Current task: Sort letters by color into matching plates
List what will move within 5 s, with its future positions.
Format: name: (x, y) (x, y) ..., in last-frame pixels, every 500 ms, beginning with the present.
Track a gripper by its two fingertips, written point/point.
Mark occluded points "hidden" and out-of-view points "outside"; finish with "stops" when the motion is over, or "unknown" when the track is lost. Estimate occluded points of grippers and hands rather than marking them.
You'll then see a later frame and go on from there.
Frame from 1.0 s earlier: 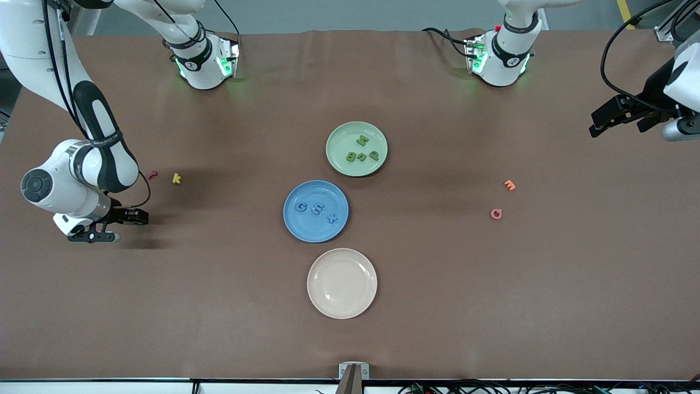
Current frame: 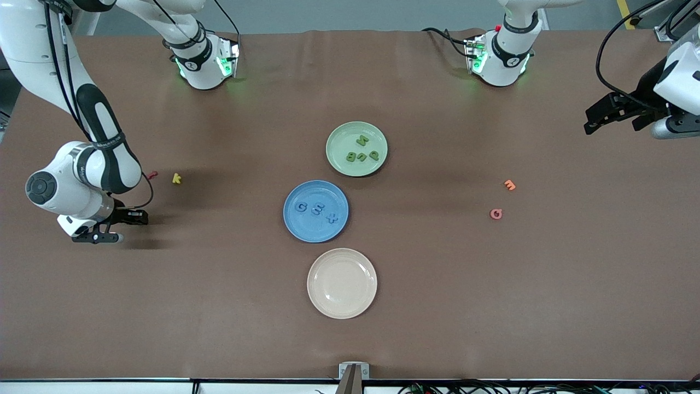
robot's right gripper: (131, 222)/(145, 222) (134, 222)/(145, 222) (134, 223)/(145, 222) (156, 225)/(168, 225) (225, 217)/(237, 219) (288, 216)/(299, 220) (301, 224)/(312, 228) (303, 227)/(313, 231) (301, 226)/(315, 232) (296, 221)/(321, 230) (273, 178)/(306, 189)

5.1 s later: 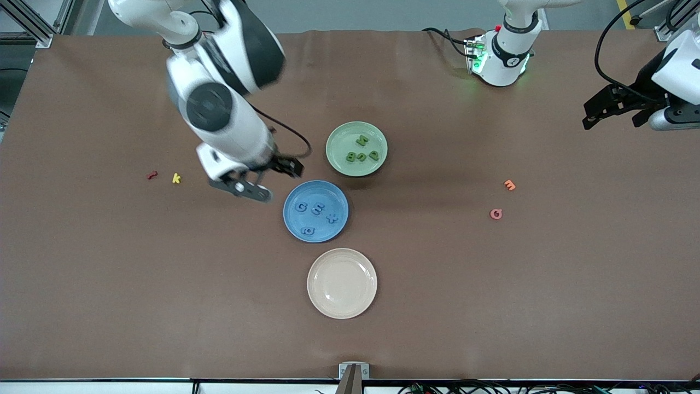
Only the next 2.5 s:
robot's right gripper: (259, 163)/(293, 173) (167, 129)/(205, 134) (70, 143)/(111, 142) (21, 147)/(66, 145) (15, 148)/(60, 147) (14, 148)/(60, 147)

